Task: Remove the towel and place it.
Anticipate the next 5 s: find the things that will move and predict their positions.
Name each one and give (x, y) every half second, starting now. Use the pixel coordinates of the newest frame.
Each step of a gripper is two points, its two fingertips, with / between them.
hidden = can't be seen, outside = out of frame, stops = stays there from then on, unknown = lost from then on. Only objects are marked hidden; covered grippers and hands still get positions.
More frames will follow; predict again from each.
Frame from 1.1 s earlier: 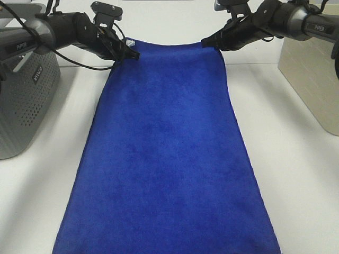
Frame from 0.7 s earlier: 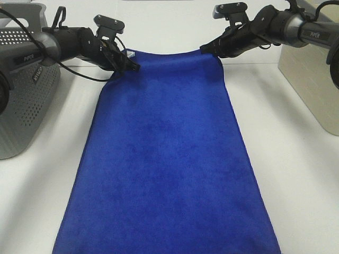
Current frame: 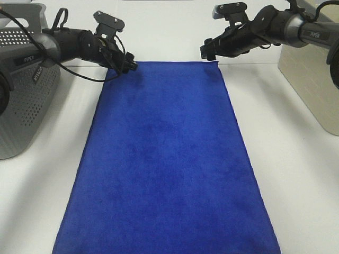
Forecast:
left gripper: (136, 68)/(133, 57) (123, 61)/(130, 55) (78, 27)/(107, 30) outside outside outside outside outside outside outside outside
right gripper: (202, 54)/(210, 59) (199, 56)/(210, 53) (233, 19)/(265, 17) outside outside outside outside outside outside outside outside

